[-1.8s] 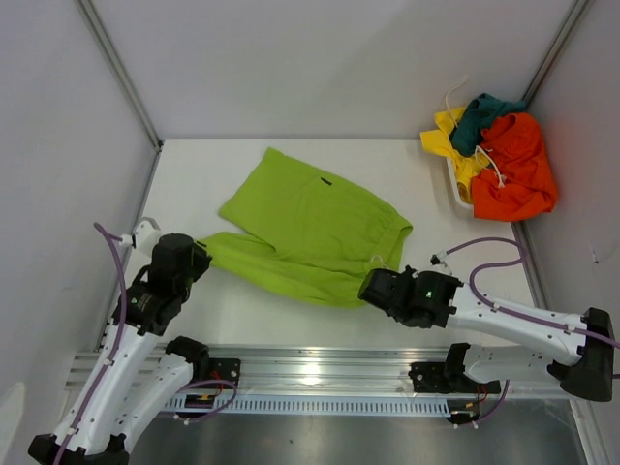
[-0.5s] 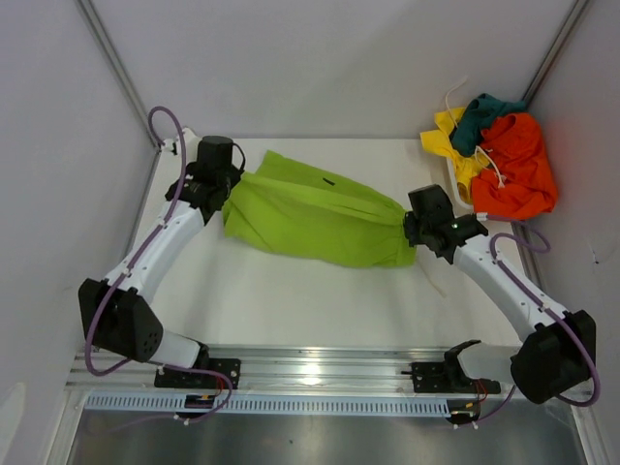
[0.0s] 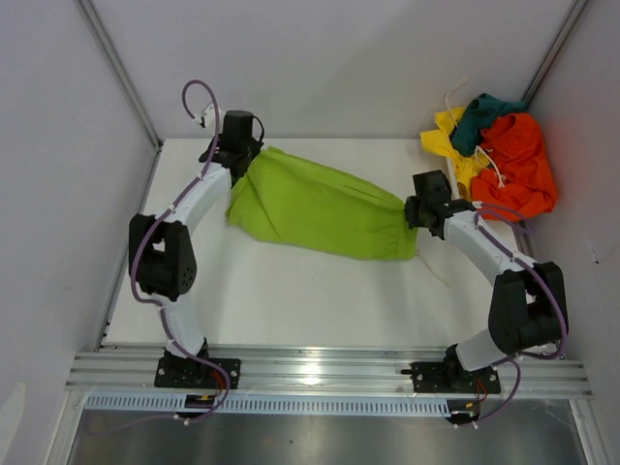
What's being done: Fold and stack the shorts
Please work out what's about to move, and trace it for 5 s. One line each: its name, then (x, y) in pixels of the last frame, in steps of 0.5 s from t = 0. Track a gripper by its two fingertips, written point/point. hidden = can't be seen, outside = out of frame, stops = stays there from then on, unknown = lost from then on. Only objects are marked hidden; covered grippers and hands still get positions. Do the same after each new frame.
lime green shorts: (316, 207) (321, 197) (324, 197) (325, 197) (325, 197) (325, 197) (325, 197) (325, 197) (325, 197) (327, 196) (330, 196)
robot's left gripper: (250, 146)/(250, 146) (264, 142)/(264, 142) (250, 142)/(270, 123) (236, 153)/(260, 139) (240, 200)/(266, 192) (245, 199)/(270, 193) (246, 201)/(271, 195) (246, 201)/(271, 195) (247, 201)/(272, 195) (243, 203)/(268, 196) (236, 200)/(257, 193)
robot's right gripper: (408, 209)/(408, 209) (409, 198)/(409, 198) (421, 179)/(423, 203) (403, 168)/(421, 182) (389, 173)/(409, 176) (382, 186)/(399, 179) (384, 187)/(393, 182) (378, 188)/(387, 183) (379, 191)/(379, 191) (384, 188)/(384, 188) (384, 187)/(384, 187)

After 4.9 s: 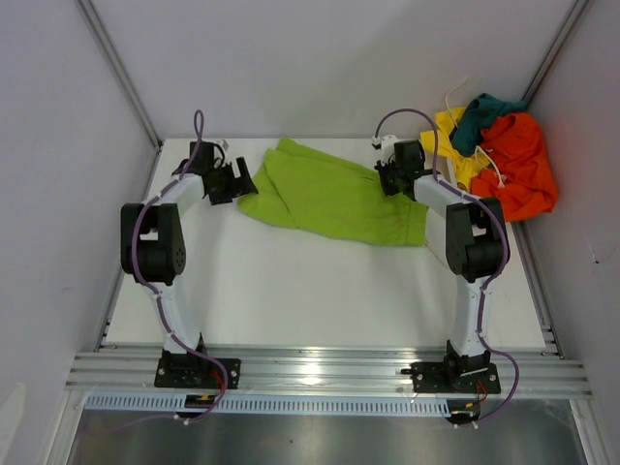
lime green shorts: (330, 196) (331, 195) (331, 195) (330, 194) (329, 193) (327, 192) (320, 192) (312, 192) (305, 192) (308, 191) (300, 197)
robot's left gripper: (234, 200)/(258, 193) (247, 202)/(259, 198) (257, 202)/(257, 202) (251, 204)/(251, 204) (249, 206)/(249, 206) (240, 209)/(240, 209) (236, 206)/(236, 206) (218, 202)/(220, 201) (193, 204)/(215, 191) (254, 194)/(279, 189) (273, 191)/(300, 189)
robot's right gripper: (384, 187)/(384, 187) (384, 186)/(384, 186) (384, 184)/(384, 184) (399, 175)/(399, 175) (404, 170)/(404, 170) (403, 160)/(407, 160) (395, 170)/(411, 173) (396, 197)/(419, 203) (390, 219)/(409, 226) (388, 231)/(392, 233) (376, 244)/(376, 244)

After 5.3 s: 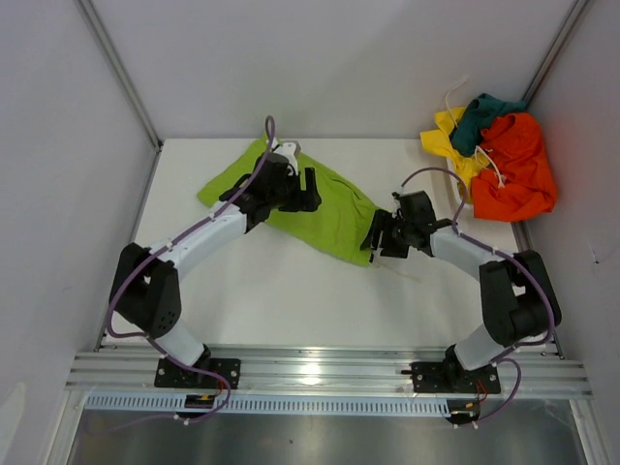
lime green shorts: (290, 198) (290, 198) (290, 198) (290, 198) (290, 198) (303, 207) (315, 233) (330, 235) (335, 232) (339, 229) (341, 227)
robot's left gripper: (294, 199)/(320, 201) (320, 218)/(344, 223) (324, 226)/(348, 232) (320, 233)/(344, 239) (320, 234)/(344, 240) (295, 209)/(320, 210) (300, 209)/(323, 206) (332, 214)/(353, 209) (339, 220)/(360, 212) (329, 219)/(351, 210) (333, 203)/(357, 199)
robot's right gripper: (362, 247)/(380, 253) (369, 243)/(385, 253) (363, 234)/(376, 246) (360, 224)/(372, 236) (360, 231)/(363, 235) (374, 238)/(374, 238) (393, 258)/(394, 258) (411, 247)/(411, 247) (407, 233)/(407, 233) (420, 246)/(420, 246) (419, 258)/(419, 258)

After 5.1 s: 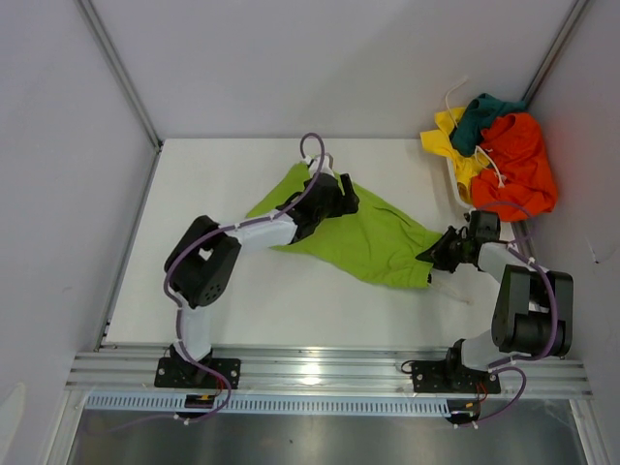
lime green shorts: (341, 227) (339, 224) (339, 224) (340, 225) (337, 223) (342, 227) (341, 229) (338, 229) (334, 247) (331, 261) (323, 266)
robot's left gripper: (334, 203)/(358, 200) (359, 216)/(361, 216) (364, 211)/(364, 211) (364, 210)/(364, 210) (371, 222)/(371, 222) (348, 202)/(361, 197) (335, 237)/(348, 234) (350, 261)/(361, 259) (371, 285)/(382, 284) (358, 279)/(379, 279) (265, 262)/(289, 254)
robot's right gripper: (419, 259)/(419, 259) (417, 260)/(417, 260) (416, 261)/(416, 261) (414, 255)/(414, 255) (403, 236)/(403, 236) (414, 244)/(414, 244) (415, 245)/(416, 245) (416, 233)/(416, 233) (396, 224)/(396, 224) (394, 225)/(394, 226) (380, 231)/(380, 231)

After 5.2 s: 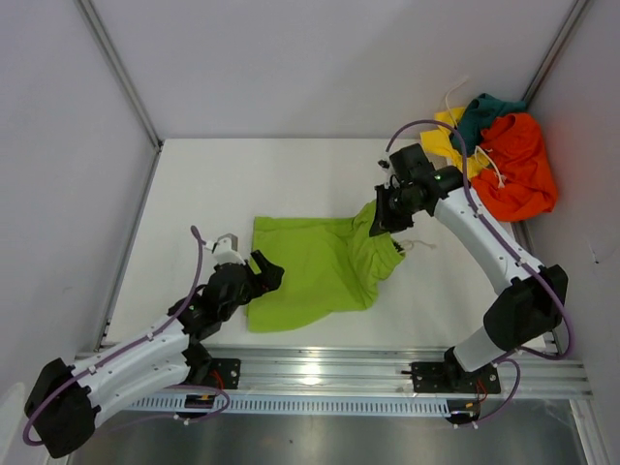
robot's left gripper: (256, 276)/(281, 268) (241, 281)/(263, 271) (249, 280)/(258, 275) (270, 268)/(271, 267) (276, 273)/(277, 272) (273, 273)/(274, 273) (271, 274)/(272, 273) (269, 275)/(270, 275) (267, 276)/(268, 276) stops
robot's right gripper: (374, 234)/(375, 234) (378, 232)/(378, 232) (382, 224)/(382, 224) (394, 219)/(394, 219) (361, 210)/(362, 210) (330, 224)/(331, 224) (319, 234)/(319, 234) (318, 228)/(319, 228) (326, 212)/(326, 212) (315, 233)/(315, 233) (306, 252)/(306, 252)

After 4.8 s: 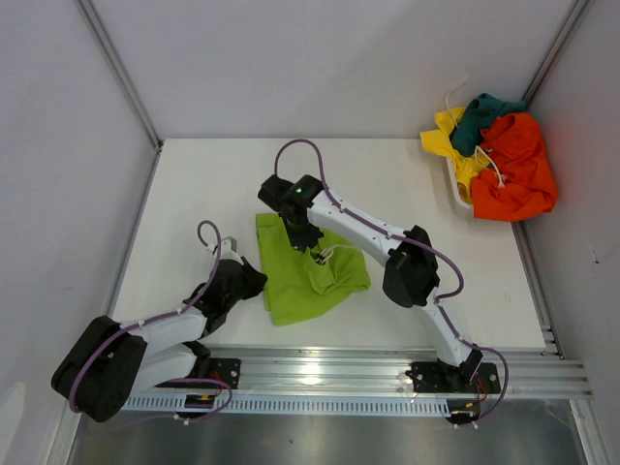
robot's left gripper: (264, 276)/(265, 276) (264, 278)/(265, 278) (266, 277)/(266, 277) (265, 277)/(266, 277) (259, 274)/(261, 274) (251, 249)/(254, 247) (273, 230)/(275, 230) (280, 235)/(282, 234) (286, 231)/(288, 230) (296, 241)/(297, 241) (297, 237)/(299, 236)
robot's right gripper: (308, 249)/(309, 249) (303, 252)/(304, 252) (304, 250)/(304, 250) (282, 249)/(297, 247) (266, 238)/(281, 239) (289, 259)/(289, 259) (280, 270)/(280, 270) (278, 275)/(278, 275) (288, 254)/(288, 254) (317, 280)/(317, 280) (316, 286)/(316, 286)

